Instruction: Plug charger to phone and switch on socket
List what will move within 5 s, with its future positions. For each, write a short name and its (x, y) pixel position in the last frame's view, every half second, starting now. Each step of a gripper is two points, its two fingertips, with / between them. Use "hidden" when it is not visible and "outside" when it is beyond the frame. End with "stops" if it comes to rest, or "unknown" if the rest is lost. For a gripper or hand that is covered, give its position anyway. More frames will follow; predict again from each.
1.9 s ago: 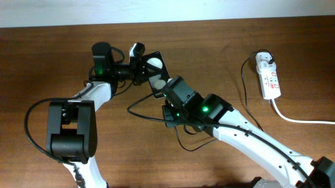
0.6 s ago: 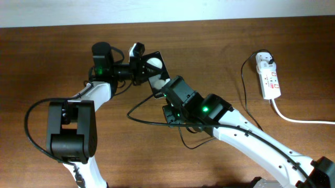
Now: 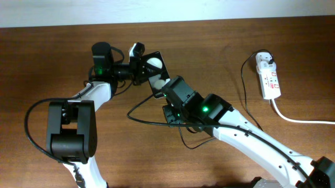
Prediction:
black Galaxy phone: (158, 75) (157, 75) (156, 74) (158, 74) (167, 80) (197, 93) (189, 100) (183, 105) (187, 100) stops
black charger cable: (223, 118) (223, 118) (222, 117) (223, 117) (228, 119) (239, 124) (236, 127) stops
robot's left gripper: (162, 72)/(162, 72) (162, 72)/(162, 71) (162, 72)/(161, 71) (160, 68)/(160, 67) (165, 72)/(165, 72) (203, 90)/(203, 90) (186, 97)/(186, 97) (182, 103)/(188, 102) (175, 92)/(191, 91) (90, 87)/(120, 89) (80, 155)/(112, 156)
robot's right gripper: (171, 110)/(171, 110) (170, 110)/(170, 110) (169, 109)/(169, 109) (166, 102)/(167, 102) (181, 115)/(209, 102) (204, 130)/(234, 117) (188, 130)/(218, 121) (232, 139)/(260, 135) (237, 143)/(265, 139) (237, 143)/(266, 139) (225, 115)/(256, 115)

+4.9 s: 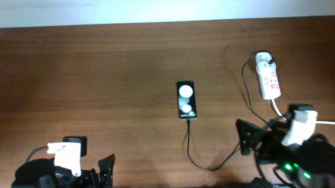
robot's left gripper: (82, 156)/(114, 157) (68, 187)/outside outside (76, 129)/(109, 131) (91, 117)/(119, 118) (93, 118)/(120, 119) stops
robot's right gripper: (238, 121)/(268, 121) (211, 109)/(243, 109) (209, 108)/(241, 109) (212, 115)/(245, 115) (213, 116)/(245, 116) (216, 114)/(231, 114) (225, 117)/(225, 117) (276, 88)/(276, 88) (291, 85)/(291, 85) (284, 74)/(284, 75) (274, 73)/(274, 73)

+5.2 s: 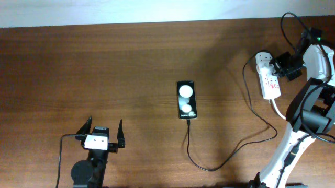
robot's right gripper: (271, 74)/(272, 74) (275, 76)/(275, 77) (249, 47)/(249, 47) (248, 67)/(279, 80) (261, 75)/(294, 89) (246, 90)/(277, 90) (236, 109)/(263, 104) (236, 113)/(261, 112) stops

